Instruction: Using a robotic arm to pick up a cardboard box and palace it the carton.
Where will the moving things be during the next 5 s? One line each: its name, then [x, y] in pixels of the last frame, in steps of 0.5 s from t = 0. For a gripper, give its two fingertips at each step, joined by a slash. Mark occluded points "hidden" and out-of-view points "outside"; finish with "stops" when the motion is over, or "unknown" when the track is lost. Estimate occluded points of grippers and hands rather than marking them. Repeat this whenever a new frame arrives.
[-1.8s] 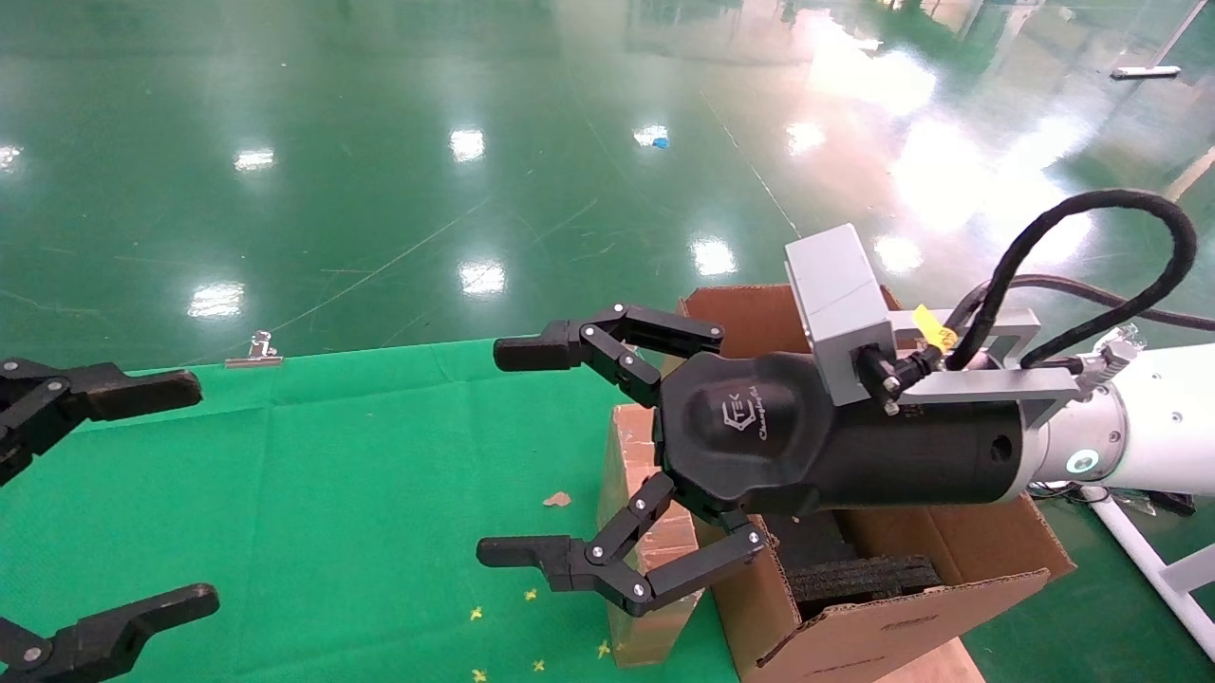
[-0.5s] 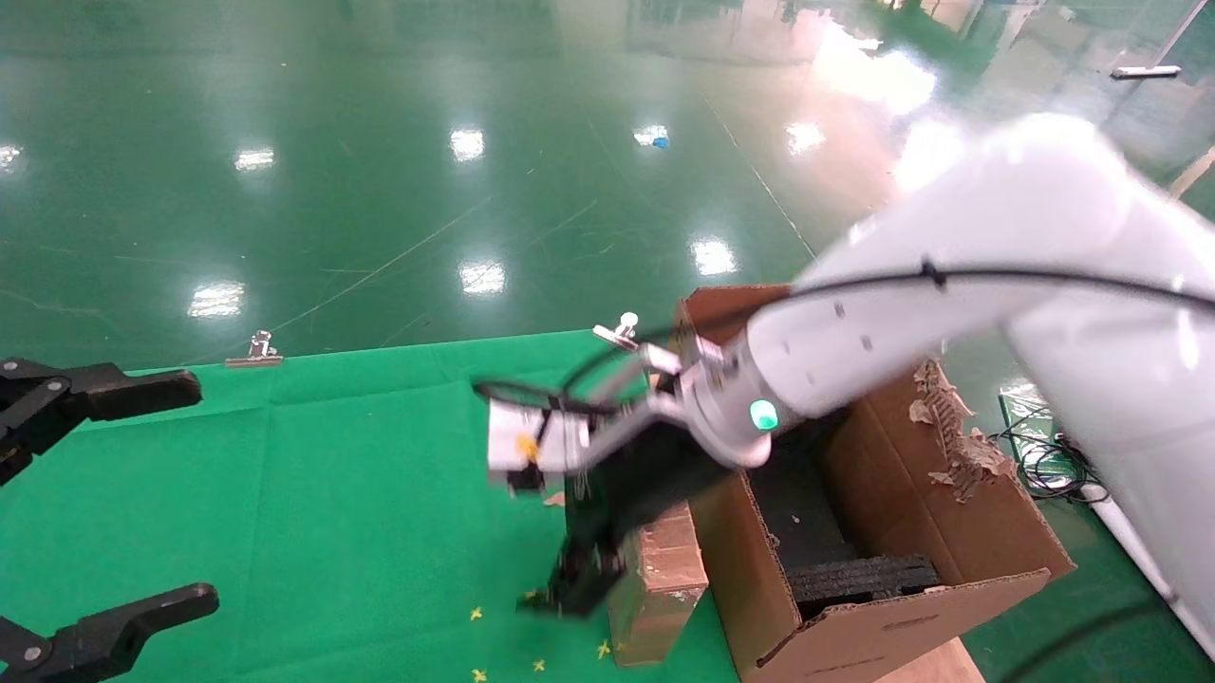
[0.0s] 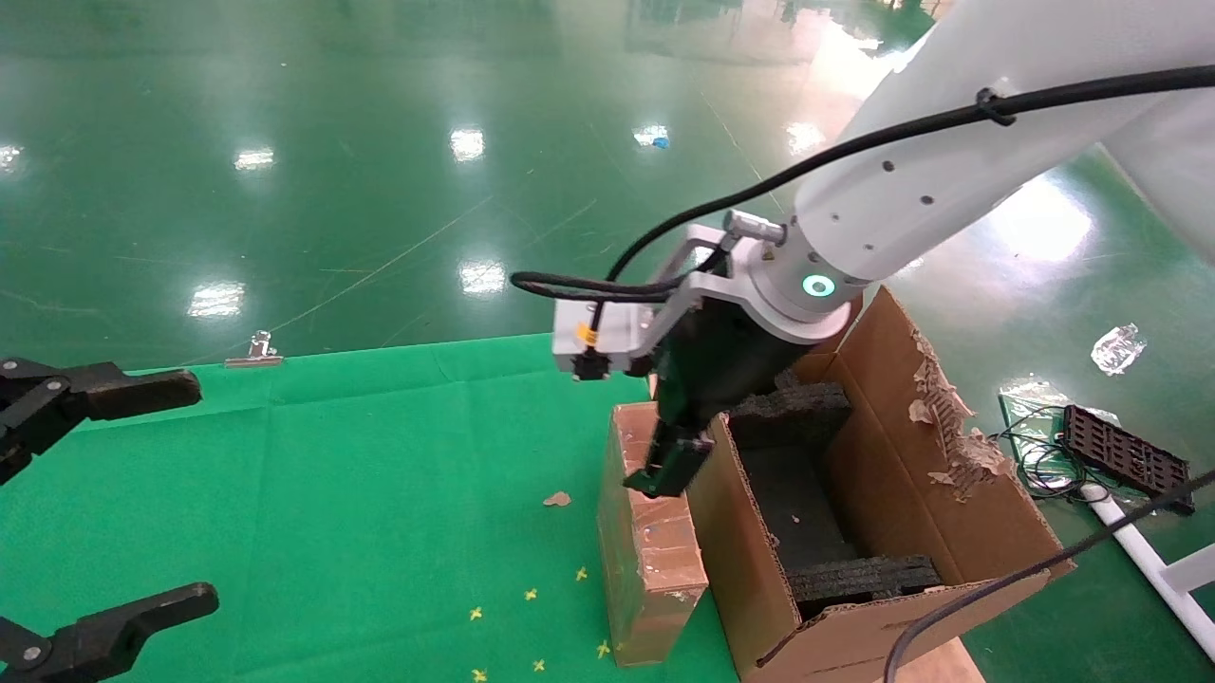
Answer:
small brown cardboard box: [649, 533] [651, 533] [650, 533] [649, 533] [651, 533] [657, 532] [651, 509] [714, 295] [846, 281] [899, 382] [893, 425]
robot's left gripper: outside/[43, 480] outside/[43, 480] outside/[43, 480] outside/[43, 480] outside/[43, 480] outside/[52, 485] [88, 638]/[81, 506] [104, 588]/[101, 540] [106, 568]/[105, 557] [105, 581]/[103, 546] [95, 623]/[88, 515]
robot's right gripper: [618, 507]/[616, 420] [654, 533]/[652, 447] [642, 499]/[679, 431] [616, 514]/[680, 482] [619, 538]/[683, 504] [635, 550]/[689, 519] [640, 525]/[672, 506] [673, 300]/[687, 296] [849, 314]/[862, 311] [919, 410]/[932, 407] [913, 449]/[926, 446]

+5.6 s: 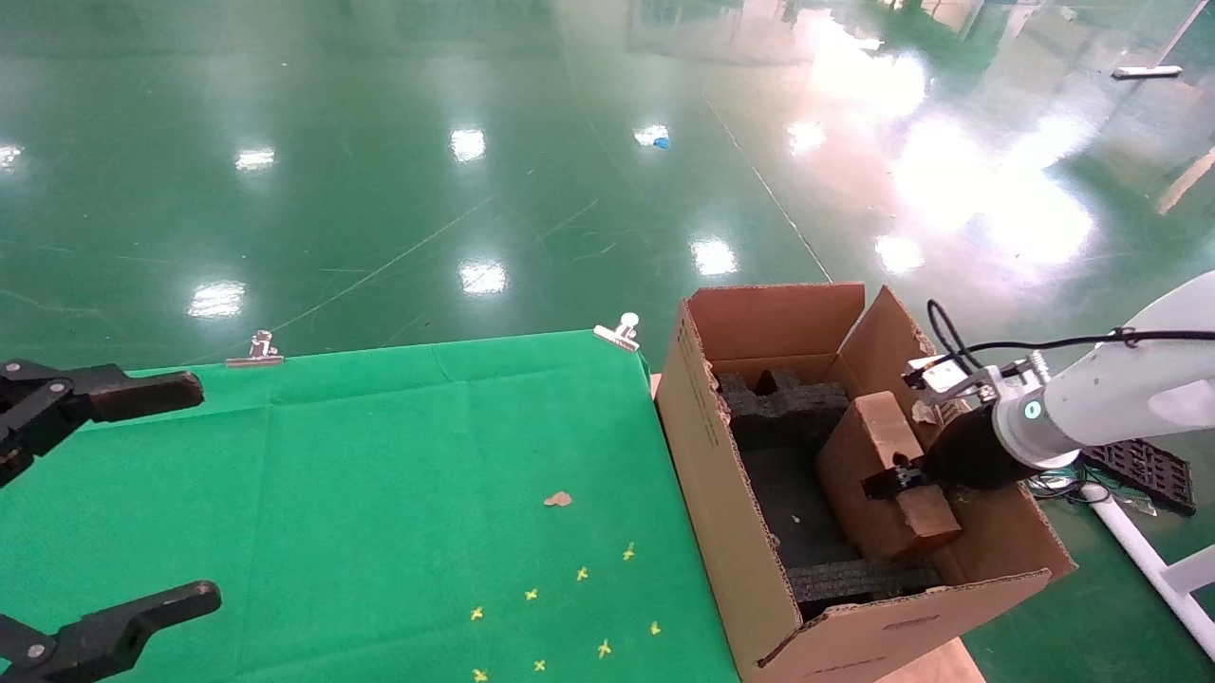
small brown cardboard box: [887, 476] [883, 476] [879, 482] [856, 514] stops
robot's right gripper: [883, 487]/[895, 485] [882, 489]/[894, 486] [882, 477]/[906, 470] [863, 396]/[908, 381] [864, 251]/[923, 227] [796, 256]/[848, 226] [670, 321]/[709, 276] [577, 392]/[605, 322] [518, 485]/[533, 369] [507, 565]/[511, 404] [506, 560]/[511, 402]

